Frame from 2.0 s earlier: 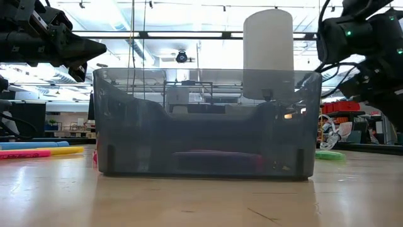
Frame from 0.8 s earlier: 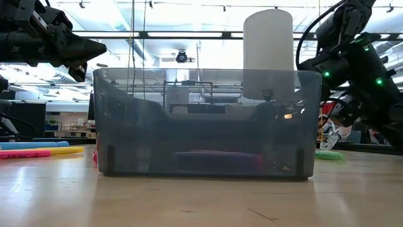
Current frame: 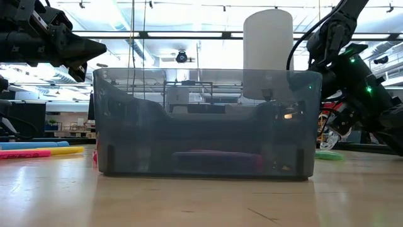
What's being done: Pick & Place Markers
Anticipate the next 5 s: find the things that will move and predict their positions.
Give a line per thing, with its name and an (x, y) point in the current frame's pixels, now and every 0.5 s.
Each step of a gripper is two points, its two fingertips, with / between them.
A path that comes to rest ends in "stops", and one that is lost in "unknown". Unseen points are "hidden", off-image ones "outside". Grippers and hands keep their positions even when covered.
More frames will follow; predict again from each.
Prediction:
teal highlighter: hidden hidden hidden (398, 155) (398, 155) (398, 155) (398, 155) (398, 155) (395, 155) (388, 153) (380, 152)
robot's right gripper: outside outside (369, 150)/(369, 149) (347, 140)/(351, 139) (366, 132)/(366, 131) (372, 132)/(359, 134) (399, 142)/(384, 143) outside/(393, 154) outside/(394, 160) (399, 162)/(398, 162) (368, 154)/(368, 154)

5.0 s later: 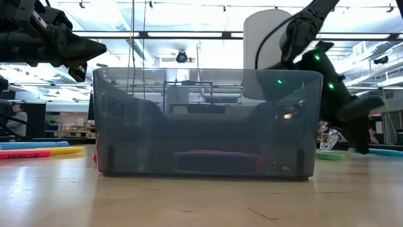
teal highlighter: (380, 152) (383, 119) (386, 86) (387, 44) hidden (400, 2) (394, 1) (364, 2) (293, 19) (258, 47) (244, 80)
robot's right gripper: (368, 154)/(368, 154) (361, 125)/(361, 125) (375, 90)/(375, 90) (368, 47)/(368, 47) outside outside outside outside (270, 13)/(270, 13) (232, 42)/(232, 42) (223, 82)/(223, 82)

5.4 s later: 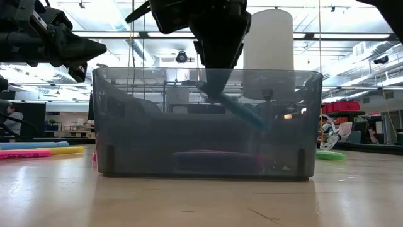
teal highlighter: (232, 106) (235, 126) (233, 142) (219, 154) (214, 158) stops
robot's right gripper: (214, 96)/(214, 96) (212, 111)/(212, 111) (210, 131)/(210, 131) (203, 132)/(204, 133) (196, 131)/(200, 135) (192, 130)/(197, 135) (199, 99)/(204, 112) (213, 45)/(213, 70) (216, 34)/(225, 56) (209, 29)/(235, 52) (239, 41)/(264, 58)

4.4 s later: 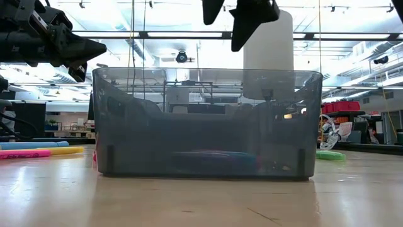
robot's right gripper: (209, 29)/(234, 52) (226, 38)/(252, 56) (262, 57)/(287, 69) (275, 81)/(298, 87) (289, 97)/(315, 100) (293, 110)/(319, 114) (295, 129)/(321, 131) (300, 149)/(326, 149) (303, 162)/(327, 160) (306, 162)/(321, 161) (311, 161)/(318, 161)

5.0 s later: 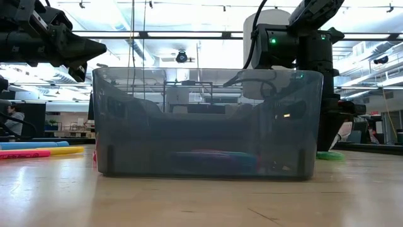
green highlighter: (320, 154) (321, 154) (330, 127) (326, 96) (323, 65) (320, 59) (303, 49) (279, 34) (258, 19) (237, 4) (232, 3)
robot's right gripper: (311, 161)/(318, 161) (318, 159)/(319, 159) (320, 133)/(321, 133) (318, 96)/(319, 96) (314, 71)/(315, 72) (317, 66)/(317, 67) (294, 55)/(294, 56) (270, 37)/(271, 38) (243, 18)/(243, 19) outside/(224, 1) outside/(224, 1)

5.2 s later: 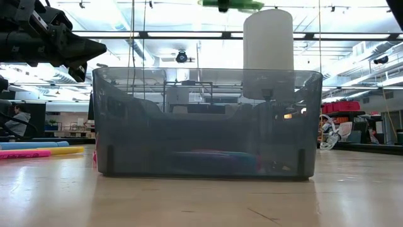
green highlighter: (231, 4) (226, 38) (215, 64) (208, 109) (204, 124) (200, 139) (199, 147) stops
robot's right gripper: (224, 4)/(224, 6) (218, 41)/(218, 42) (207, 68)/(207, 69) (200, 109)/(201, 109) (197, 131)/(197, 132) (189, 144)/(190, 144) (188, 143)/(191, 145) (187, 143)/(191, 145) (185, 118)/(190, 126) (193, 57)/(195, 76) (201, 24)/(203, 48)

